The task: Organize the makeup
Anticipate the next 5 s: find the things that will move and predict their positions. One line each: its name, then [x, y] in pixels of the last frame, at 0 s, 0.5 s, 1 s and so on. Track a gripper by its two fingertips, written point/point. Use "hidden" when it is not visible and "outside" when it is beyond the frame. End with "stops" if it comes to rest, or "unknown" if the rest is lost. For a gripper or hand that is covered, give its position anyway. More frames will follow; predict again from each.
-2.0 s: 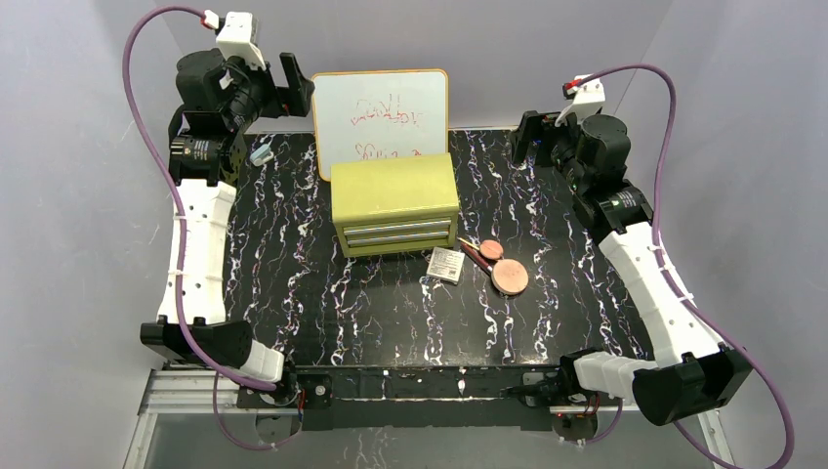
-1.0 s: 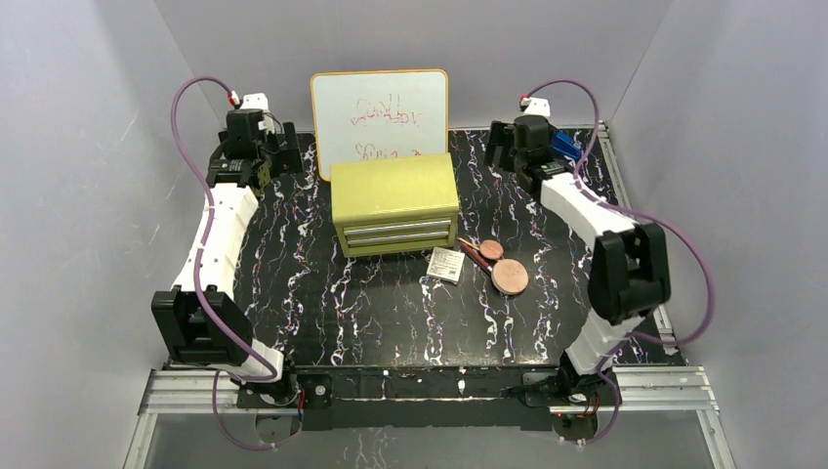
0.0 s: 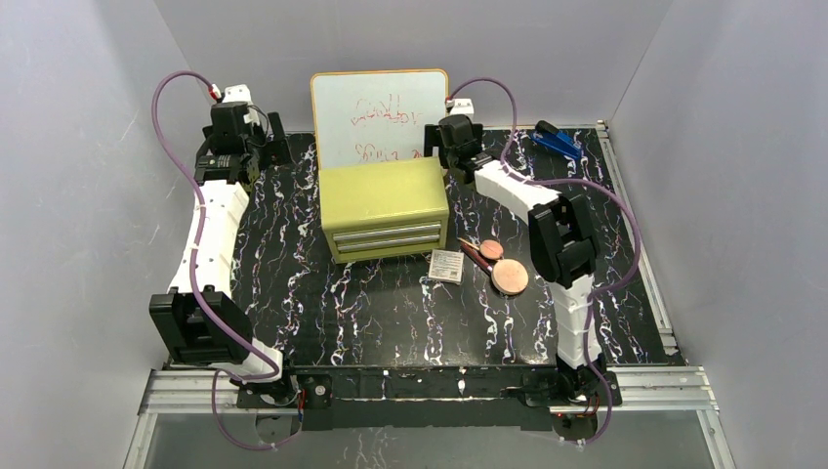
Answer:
green drawer box: [384, 210] [321, 238] [312, 244] [308, 246] [308, 246] [308, 246] [309, 245] [318, 241] [347, 233] stops
robot's left gripper: [242, 160]/[281, 149] [262, 155]/[300, 148] [271, 157]/[308, 154] [256, 175]/[294, 173] [260, 196]/[296, 195] [261, 208]/[296, 206] [266, 213]/[300, 209] [277, 213]/[311, 207] [292, 206]/[325, 202] [272, 188]/[309, 182] [292, 184]/[326, 174]
robot's right gripper: [429, 152]/[462, 152] [357, 168]/[390, 162] [353, 154]/[387, 145] [374, 187]/[414, 168] [403, 260]/[435, 237] [371, 298]/[401, 279] [362, 275]/[394, 261] [383, 247]/[415, 238] [405, 192]/[438, 187] [427, 195]/[460, 192] [431, 241]/[437, 247]

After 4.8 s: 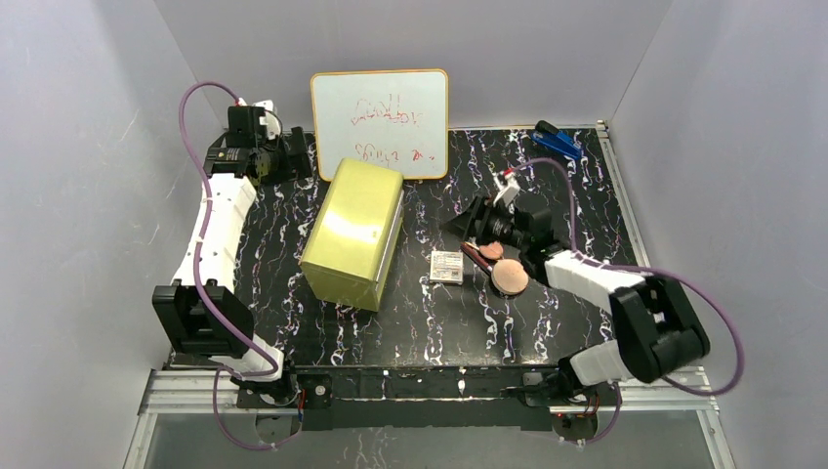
green drawer box: [352, 233] [352, 233] [352, 233] [352, 233] [351, 233] [344, 231] [340, 231] [344, 231] [352, 231] [360, 231] [369, 232]
robot's left gripper: [277, 181]/[313, 171] [303, 196]/[335, 185] [305, 201]/[337, 190] [305, 201]/[337, 190] [305, 202]/[337, 192] [307, 206]/[339, 195] [311, 211]/[342, 200] stops
robot's right gripper: [440, 225]/[454, 227] [418, 229]/[420, 237] [396, 222]/[396, 227] [392, 227]/[392, 231] [388, 227]/[388, 229] [380, 223]/[379, 228] [374, 224]/[374, 225] [389, 225]/[389, 226] [419, 236]/[419, 236] [440, 240]/[441, 248] [477, 207]/[497, 212]

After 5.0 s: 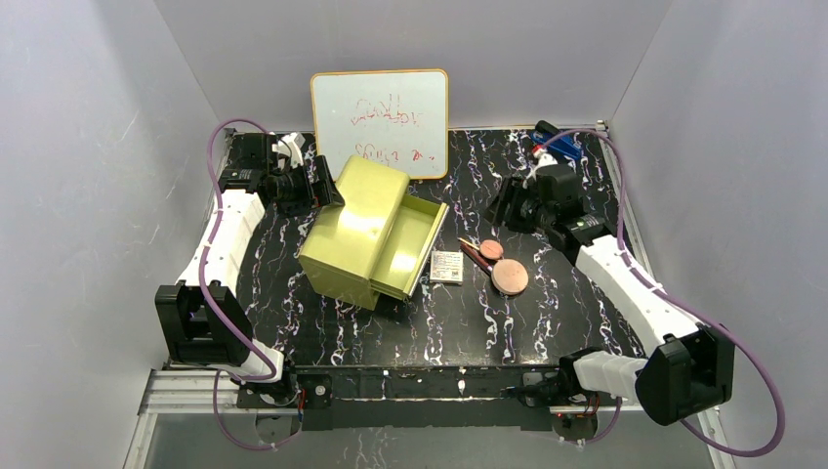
large round peach compact: [510, 276] [510, 276] [509, 276] [509, 273] [511, 272] [513, 217] [481, 183] [426, 199] [420, 221] [417, 226] [414, 231]
robot's right gripper: [482, 213]/[503, 218] [518, 282]/[533, 286] [515, 289]/[528, 294] [514, 279]/[526, 283] [512, 281]/[519, 283] [520, 255]/[520, 255] [484, 199]/[484, 199] [436, 204]/[436, 204] [433, 224]/[433, 224] [414, 229]/[429, 224] [427, 199]/[449, 191]

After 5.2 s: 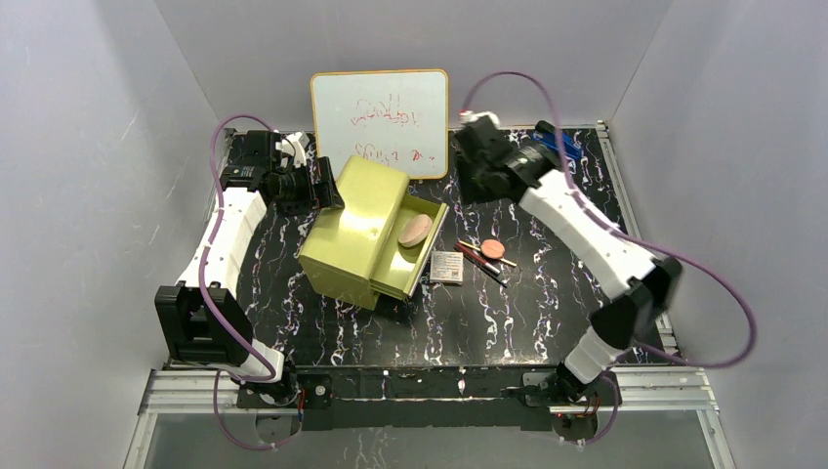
small round pink compact: [492, 249] [492, 249] [493, 250] [493, 250] [491, 248] [476, 183] [442, 215] [429, 233] [420, 233] [420, 231] hidden
robot's right gripper: [469, 196]/[491, 192] [496, 248]/[514, 249] [487, 243]/[503, 245] [490, 241]/[503, 243] [498, 247]/[498, 247] [482, 177]/[482, 177] [442, 213]/[442, 213] [432, 229]/[432, 229] [415, 226]/[415, 226] [394, 229]/[431, 217] [414, 215]/[452, 204]

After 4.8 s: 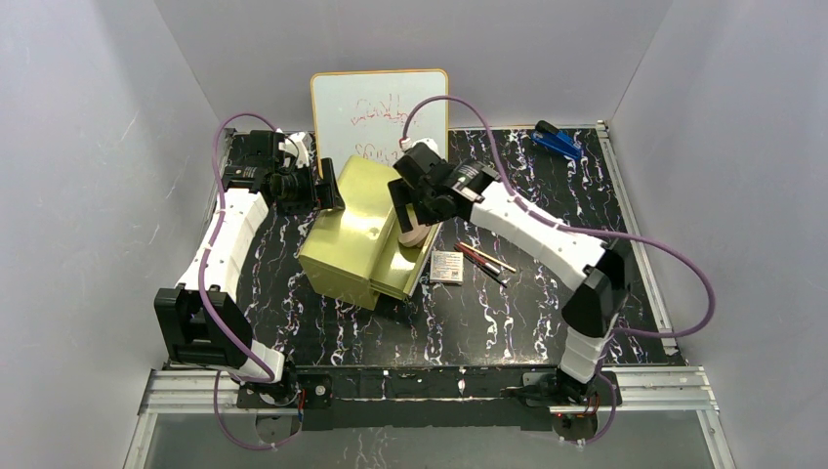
robot's right gripper: [408, 222]/[447, 211] [419, 219]/[440, 212] [415, 223]/[431, 217] [420, 226]/[430, 223] [425, 225]/[425, 225] [423, 222]/[423, 222] [414, 218]/[414, 218] [400, 226]/[424, 219] [435, 188]/[471, 183] [460, 278]/[497, 280] [436, 259]/[470, 266]

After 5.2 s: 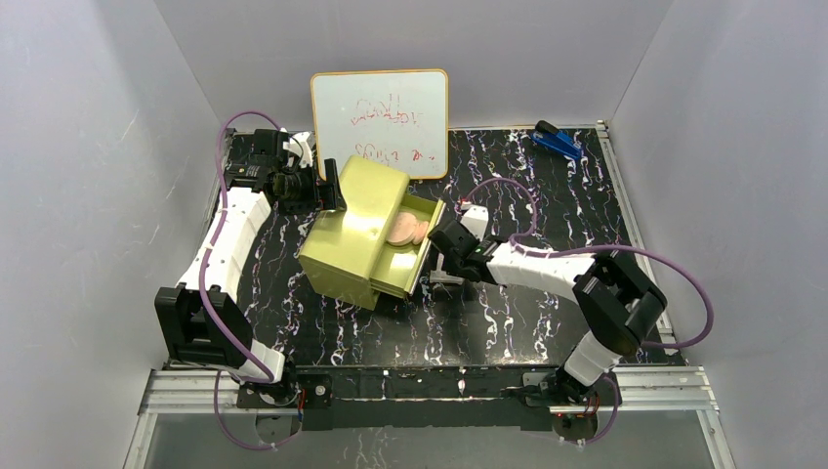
white square makeup palette: [446, 269] [445, 280] hidden hidden [426, 216] [387, 221] [398, 230] [404, 236] [399, 234] [405, 258] [404, 264]
robot's right gripper: [436, 260]/[470, 268] [432, 269]/[466, 276] [435, 271]/[462, 275] [453, 275]/[483, 280] [422, 231]/[452, 232] [382, 236]/[409, 231] [396, 247]/[422, 239] [403, 251]/[430, 238] [399, 240]/[425, 220] [417, 266]/[439, 241] [403, 277]/[423, 252]

